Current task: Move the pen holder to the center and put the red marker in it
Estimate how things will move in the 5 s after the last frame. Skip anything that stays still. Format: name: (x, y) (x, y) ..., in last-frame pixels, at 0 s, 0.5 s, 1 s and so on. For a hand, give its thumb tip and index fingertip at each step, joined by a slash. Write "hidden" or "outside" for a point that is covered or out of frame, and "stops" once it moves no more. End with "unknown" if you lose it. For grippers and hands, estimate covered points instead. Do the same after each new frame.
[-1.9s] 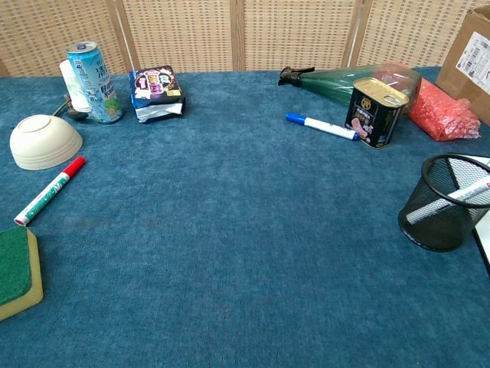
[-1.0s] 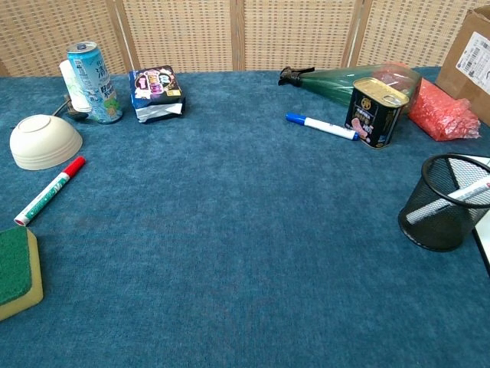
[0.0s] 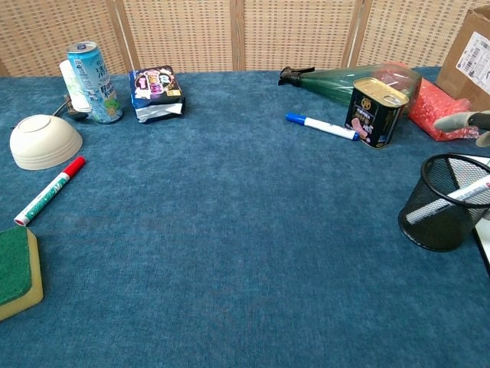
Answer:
black mesh pen holder: (447, 202) (443, 201) (432, 192) (347, 170) (247, 179) (194, 187) (179, 184) stops
black-capped marker: (457, 196) (452, 193) (443, 184) (359, 160) (260, 167) (204, 175) (188, 171) stops
right robot hand: (488, 209)/(435, 125) (474, 216)/(433, 152) (463, 208)/(426, 140) (375, 185)/(337, 117) (271, 191)/(236, 126) (212, 198)/(183, 140) (193, 195)/(167, 133) (219, 183)/(190, 103) (323, 112)/(332, 53) outside outside

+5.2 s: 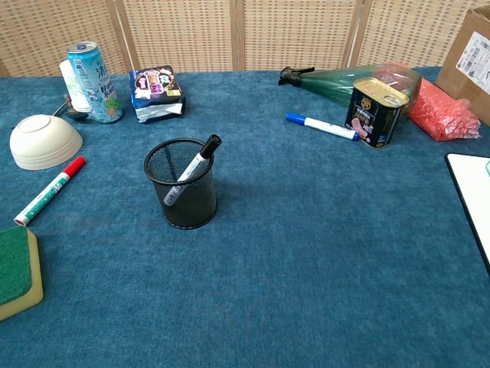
red-capped marker: (51, 191) (51, 191) (51, 191) (51, 191) (51, 191) (51, 192) (54, 190) (59, 137) (60, 90) (76, 82) (78, 87)
left robot hand: outside outside (0, 158)/(19, 136) (1, 197)/(50, 182) (8, 211)/(49, 201) (21, 215)/(47, 210) (27, 215)/(47, 211) (28, 158)/(45, 147) (29, 112)/(40, 93) (52, 97)/(46, 68) (51, 87)/(46, 60)

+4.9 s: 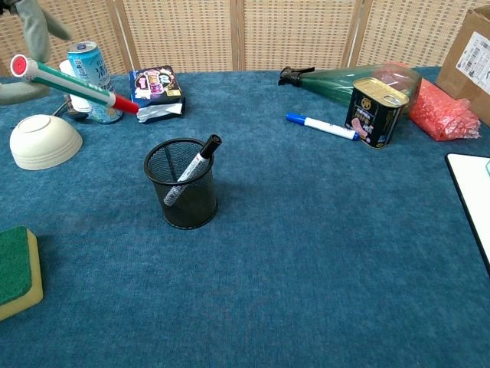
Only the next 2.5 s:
red-capped marker: (75, 86) (92, 94) (138, 107) (180, 160) (196, 171) (196, 173)
left robot hand: (47, 90)/(41, 61) (67, 78)/(64, 57) (122, 91)/(119, 72) (141, 112)/(166, 70) (86, 91)/(124, 45) outside

